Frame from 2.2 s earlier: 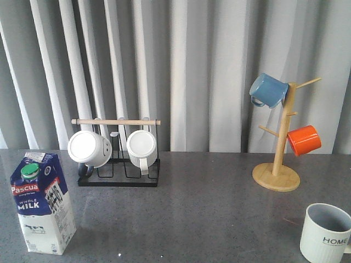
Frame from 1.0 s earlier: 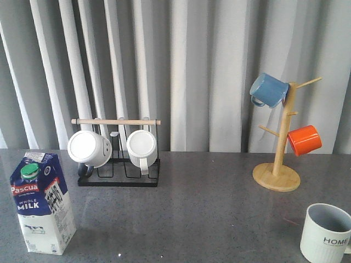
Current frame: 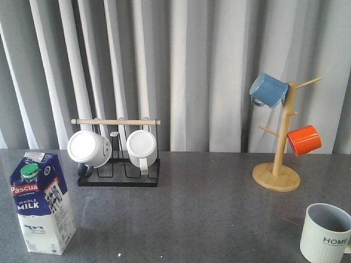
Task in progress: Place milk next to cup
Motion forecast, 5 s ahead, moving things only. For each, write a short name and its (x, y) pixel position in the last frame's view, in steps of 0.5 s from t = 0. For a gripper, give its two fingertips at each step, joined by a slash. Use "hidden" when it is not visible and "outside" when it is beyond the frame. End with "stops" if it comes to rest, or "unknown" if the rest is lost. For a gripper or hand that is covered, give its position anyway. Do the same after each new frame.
white HOME mug: (327, 233) (327, 233) (327, 233) (327, 233) (327, 233) (327, 233) (327, 233) (321, 231) (279, 217) (212, 224) (210, 230)
robot's right gripper: outside outside outside outside outside outside outside outside (305, 205)/(307, 204) (238, 216)/(239, 216) (239, 219)/(240, 219)

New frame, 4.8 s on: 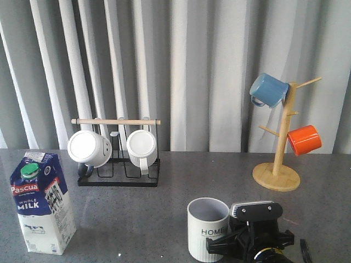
blue and white milk carton: (44, 204) (44, 204) (44, 204) (44, 204) (44, 204) (44, 204) (44, 204) (44, 204) (44, 204) (44, 204) (43, 193)
robot's left gripper: outside outside outside outside outside outside outside outside outside/(37, 144) (18, 174)/(54, 169) (31, 179)/(48, 174)
robot's right gripper: (237, 222)/(239, 222) (239, 221)/(241, 221) (233, 222)/(243, 221) (238, 237)/(252, 235) (279, 181)/(295, 176) outside outside stops

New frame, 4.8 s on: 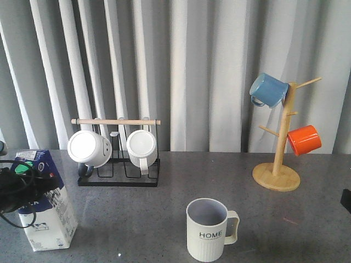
blue and white milk carton: (44, 201) (41, 176) (65, 178) (90, 180) (134, 193) (156, 209) (158, 212) (159, 212) (163, 211) stops
robot's left gripper: (29, 178)/(50, 174) (18, 153)/(36, 147) outside/(7, 126) (57, 132)/(77, 128) (129, 177)/(149, 174) (149, 193)/(168, 191) (149, 193)/(168, 191) (150, 193)/(168, 191) (144, 190)/(177, 188) (145, 178)/(184, 178) (118, 95)/(119, 95)

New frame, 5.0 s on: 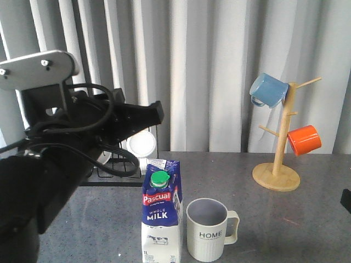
robot's left gripper: (117, 95)/(119, 94) (191, 25)/(191, 25) (182, 190)/(182, 190) outside outside outside stops

